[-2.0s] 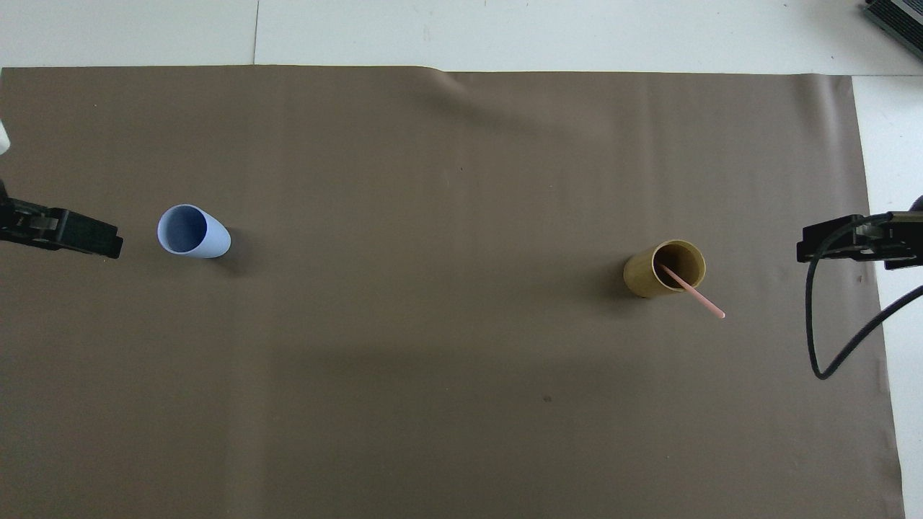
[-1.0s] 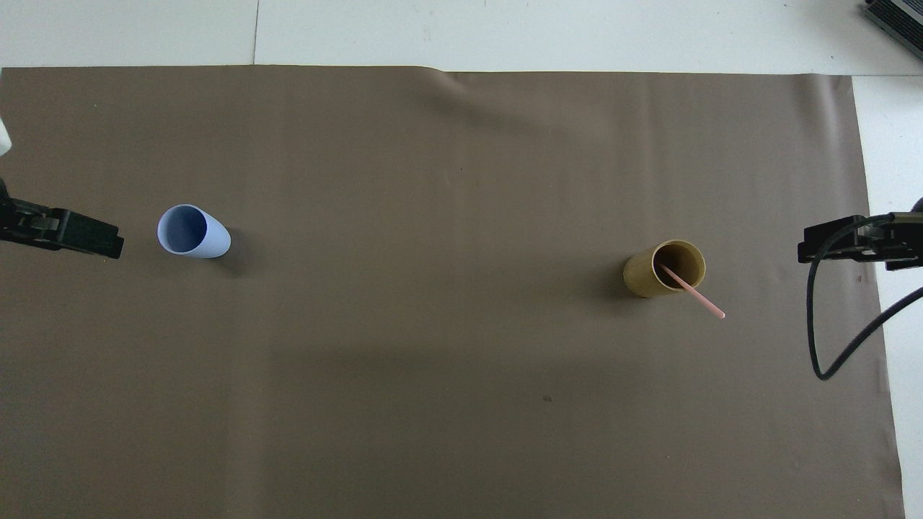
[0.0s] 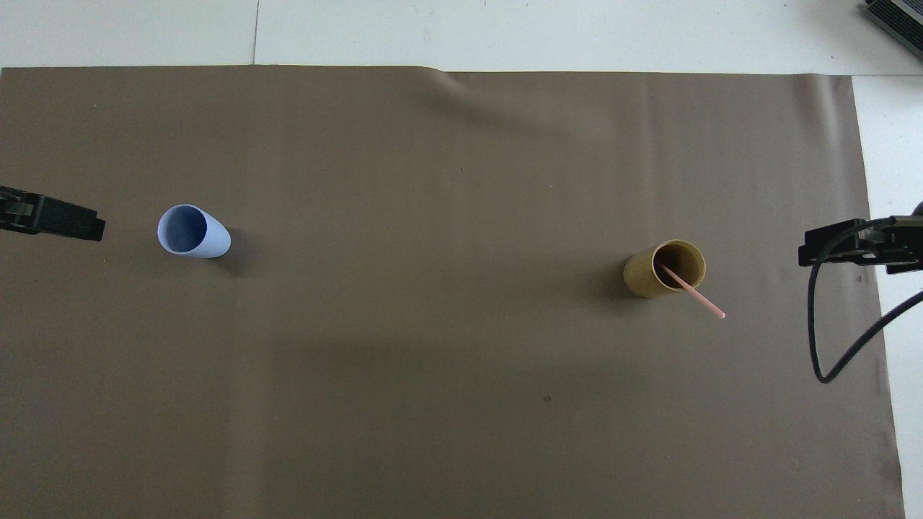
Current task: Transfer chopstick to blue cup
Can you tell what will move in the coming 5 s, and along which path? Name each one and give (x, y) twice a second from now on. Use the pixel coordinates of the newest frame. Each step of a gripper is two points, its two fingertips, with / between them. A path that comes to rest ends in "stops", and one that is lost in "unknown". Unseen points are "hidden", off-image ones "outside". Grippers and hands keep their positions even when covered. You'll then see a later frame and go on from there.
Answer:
blue cup: (193, 232) (193, 232) (193, 232) (193, 232) (193, 232) (193, 232) (194, 233) (201, 241) (310, 269) (416, 311) (465, 333)
robot's left gripper: (92, 228)/(4, 214) (82, 214)/(2, 198) (95, 209)/(23, 195) (135, 213)/(73, 201) (160, 218)/(103, 208) (178, 227)/(125, 220) (168, 232)/(157, 230) (165, 237)/(162, 237) (285, 266)/(282, 265) (402, 313)/(399, 313) (441, 330)/(438, 330)
robot's right gripper: (889, 263)/(806, 256) (889, 263)/(806, 256) (889, 263)/(806, 256) (885, 260)/(803, 253) (884, 261)/(802, 253) (884, 261)/(803, 254) (884, 261)/(803, 254) (884, 261)/(803, 254) (887, 258)/(805, 251) (851, 252)/(775, 249) (779, 256)/(715, 255)

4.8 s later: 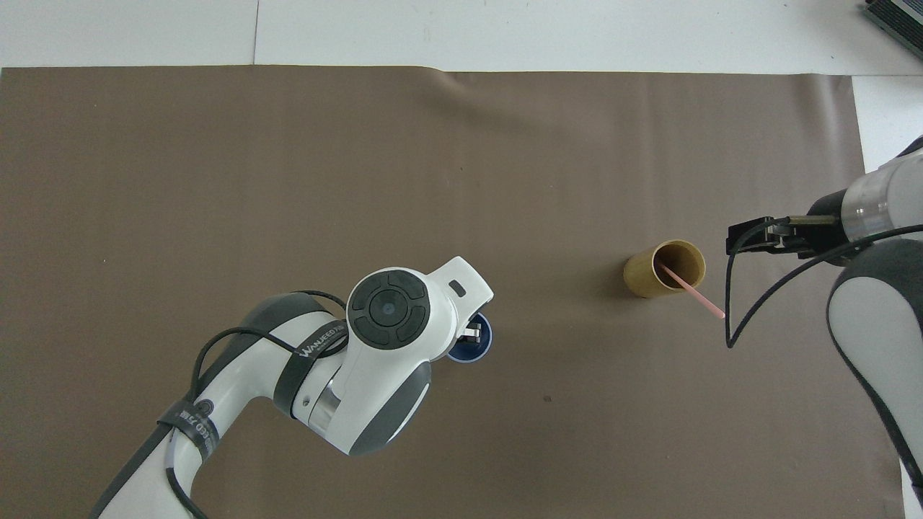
pink chopstick: (689, 288) (689, 288) (689, 288) (691, 288) (700, 286) (702, 290) (613, 305) (488, 321) (469, 330) (468, 332) (442, 329)
robot's left gripper: (440, 332)/(437, 332) (447, 322)/(426, 321) (434, 304)/(376, 304) (310, 265)/(246, 260) (170, 232)/(95, 222) (102, 236)/(15, 222) stops
robot's right gripper: (798, 250)/(730, 246) (750, 277)/(690, 279) (739, 299)/(684, 304) (712, 304)/(702, 305) (717, 308)/(711, 309) (759, 314)/(753, 315) (622, 319)/(615, 316) (479, 318)/(474, 312) (462, 340)/(458, 334) (464, 338)/(459, 331) (472, 352)/(441, 307)

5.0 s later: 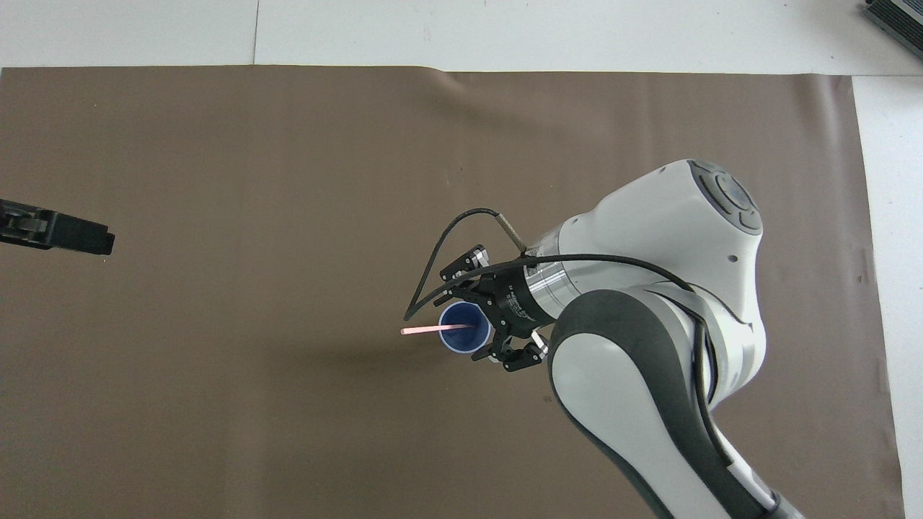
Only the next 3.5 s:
robot's left gripper: (103, 243)/(17, 229) (103, 243)/(17, 229) (104, 270)/(19, 257) (103, 273)/(18, 260) (103, 247)/(16, 233) (103, 236)/(16, 222) (96, 236)/(9, 221) (92, 241)/(5, 226)
robot's right gripper: (474, 352)/(440, 303) (539, 325)/(483, 275) (679, 272)/(608, 250) (800, 245)/(727, 231) (870, 256)/(785, 245) (898, 259)/(813, 249) (899, 265)/(814, 256) (912, 279)/(826, 267)

